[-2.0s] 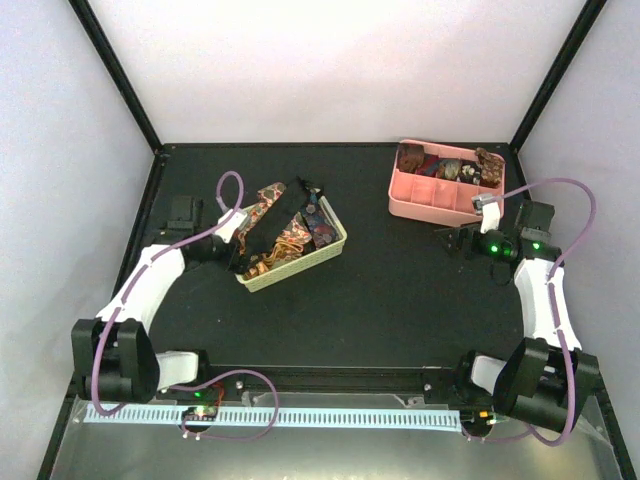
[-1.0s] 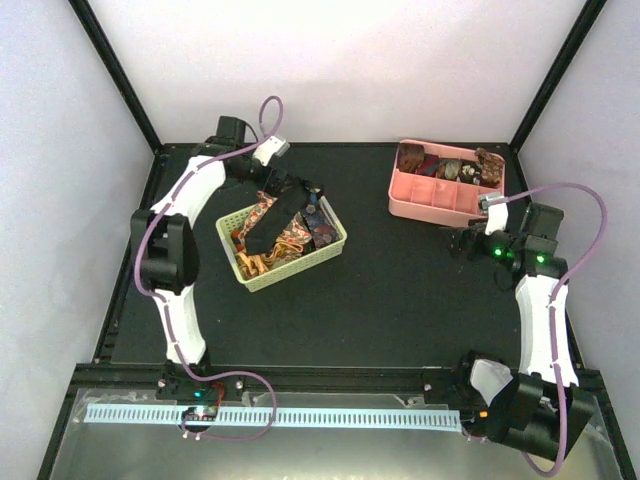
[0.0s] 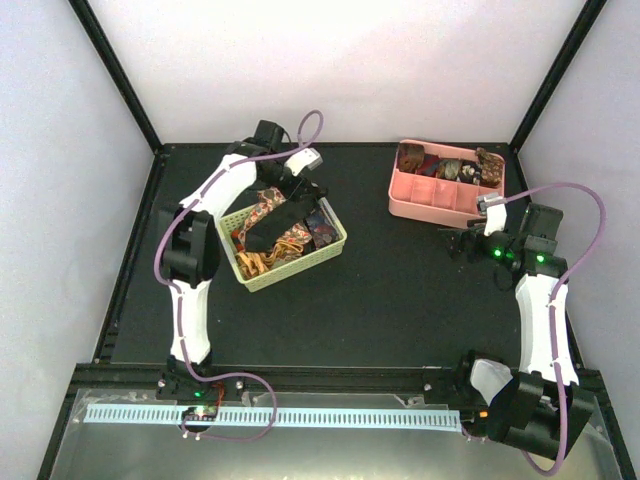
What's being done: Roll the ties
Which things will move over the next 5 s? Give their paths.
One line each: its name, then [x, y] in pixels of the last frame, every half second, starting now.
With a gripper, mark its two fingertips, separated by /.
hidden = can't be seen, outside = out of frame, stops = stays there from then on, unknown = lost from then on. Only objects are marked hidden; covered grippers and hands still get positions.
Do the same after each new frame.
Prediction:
black tie: [280, 218] [306, 212] [363, 246] [367, 273] [374, 281] [378, 285] [379, 285] [381, 285] [384, 286] [388, 290] [392, 295]
green basket of patterned ties: [282, 240] [282, 240] [282, 240] [266, 227] [245, 211] [232, 201] stops
robot's left gripper: [311, 189]/[316, 196] [337, 194]/[337, 194] [379, 232]/[379, 234] [350, 267]/[358, 292] [297, 234]/[314, 255] [302, 230]/[316, 250] [271, 219]/[289, 231] [268, 218]/[285, 230] [266, 214]/[284, 227] [287, 224]/[302, 247] [330, 259]/[335, 284]
robot's right gripper: [439, 232]/[468, 223] [438, 233]/[467, 224] [438, 233]/[467, 224] [438, 233]/[467, 224] [436, 237]/[463, 227] [385, 265]/[401, 242] [337, 307]/[340, 278] [331, 293]/[333, 272] [331, 275]/[331, 274] [391, 228]/[391, 228] [430, 266]/[431, 266]

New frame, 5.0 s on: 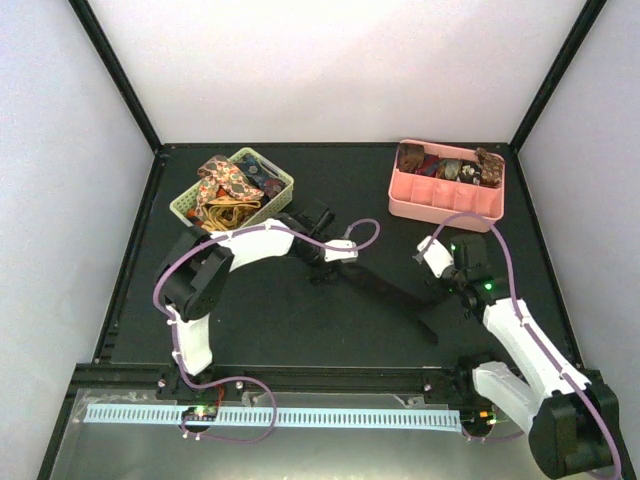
black tie: [392, 295] [391, 294] [389, 293] [388, 293] [386, 285] [390, 293] [384, 290] [387, 290] [390, 294] [388, 305] [403, 311]
robot's left gripper: [330, 258]/[334, 282] [309, 273]/[310, 275] [289, 259]/[295, 269] [293, 250]/[303, 267] [284, 247]/[296, 279] [309, 268]/[312, 306] [321, 259]/[326, 298] [320, 264]/[323, 278] [308, 296]/[308, 296] [292, 292]/[293, 316] [316, 274]/[318, 305]
robot's right gripper: [432, 268]/[433, 268] [409, 290]/[427, 256] [390, 317]/[398, 283] [381, 299]/[386, 278] [362, 286]/[362, 285] [362, 296]/[362, 296] [363, 282]/[363, 281] [367, 278]/[367, 277] [373, 289]/[373, 289] [364, 297]/[364, 297] [376, 287]/[380, 276]

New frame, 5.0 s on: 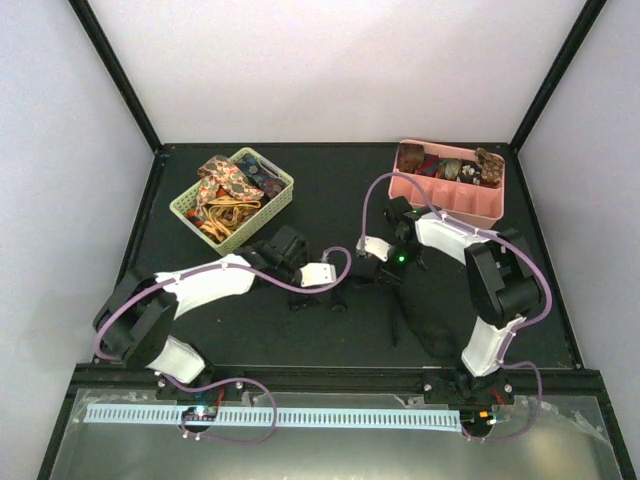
black tie: [404, 311] [405, 311] [406, 311] [406, 311] [406, 310] [403, 302] [383, 298] [372, 297] [372, 297] [375, 294] [381, 290]
robot's left gripper: [317, 273]/[320, 304] [325, 278]/[328, 300] [288, 285]/[289, 290] [307, 275]/[310, 305] [340, 274]/[344, 301] [317, 289]/[317, 291] [294, 300]/[293, 301] [287, 278]/[288, 293] [267, 221]/[285, 255] [274, 246]/[285, 280] [283, 269]/[285, 302]
robot's right gripper: [377, 286]/[381, 274] [392, 264]/[404, 247] [394, 266]/[406, 248] [400, 280]/[412, 262] [401, 287]/[414, 271] [410, 299]/[410, 299] [401, 293]/[402, 290] [403, 281]/[411, 264] [389, 310]/[394, 293] [388, 302]/[394, 285] [409, 295]/[411, 287]

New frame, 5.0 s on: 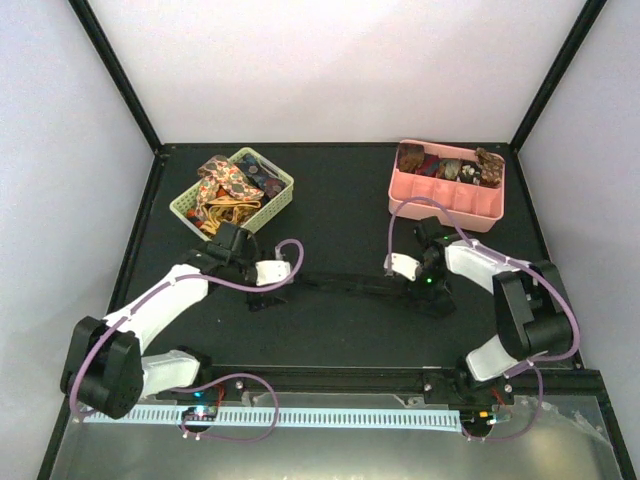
black tie: [381, 290] [398, 292] [400, 292] [397, 293] [395, 293] [393, 294] [392, 294] [392, 294] [395, 293] [400, 291] [404, 289]
robot's left gripper: [283, 270]/[285, 303] [296, 266]/[297, 296] [311, 262]/[311, 289] [311, 289]/[310, 309] [301, 259]/[306, 294] [300, 263]/[305, 298] [299, 274]/[303, 306] [299, 283]/[300, 309] [305, 290]/[305, 305] [322, 282]/[322, 292] [323, 285]/[323, 291]
robot's right gripper: [409, 295]/[412, 287] [423, 296]/[428, 277] [425, 306]/[431, 292] [434, 299]/[440, 283] [420, 242]/[445, 209] [386, 244]/[405, 222] [359, 270]/[366, 262] [342, 292]/[343, 291] [342, 301]/[343, 300] [340, 297]/[341, 296] [337, 282]/[345, 278]

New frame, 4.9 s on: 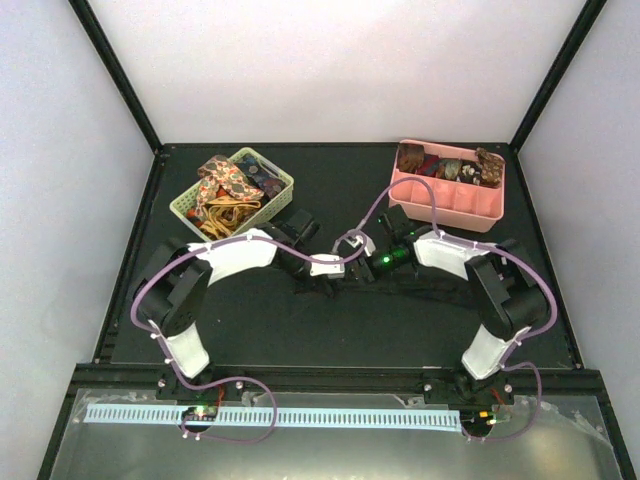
black tie: [404, 289] [405, 285] [406, 283] [406, 283] [410, 283] [412, 283] [414, 284] [419, 284] stops
robot's left gripper: [323, 285]/[323, 291] [325, 284]/[326, 290] [327, 278]/[328, 286] [324, 264]/[327, 298] [336, 262]/[341, 293] [348, 265]/[352, 296] [357, 271]/[360, 291] [356, 273]/[357, 284] [349, 281]/[350, 291] [349, 289]/[350, 298] [349, 288]/[351, 301]
robot's right gripper: [338, 282]/[346, 277] [334, 283]/[339, 281] [335, 280]/[335, 280] [343, 273]/[343, 273] [353, 275]/[353, 275] [357, 273]/[357, 273] [358, 274]/[358, 274] [360, 274]/[361, 274] [362, 275]/[366, 276] [358, 282]/[362, 283] [351, 286]/[352, 287]

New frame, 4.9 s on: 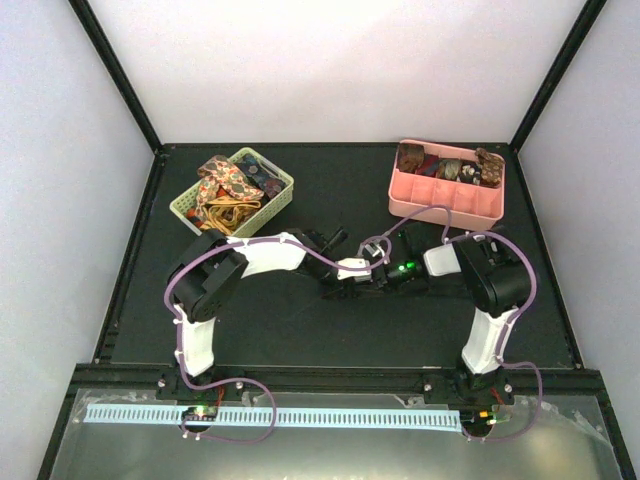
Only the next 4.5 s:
robot's left gripper: [349, 288]/[350, 300] [340, 280]/[345, 302] [348, 276]/[352, 299] [350, 285]/[351, 295] [350, 285]/[352, 294] [350, 285]/[352, 295] [340, 278]/[345, 304] [339, 275]/[345, 301] [325, 265]/[331, 285] [309, 287]/[312, 307]

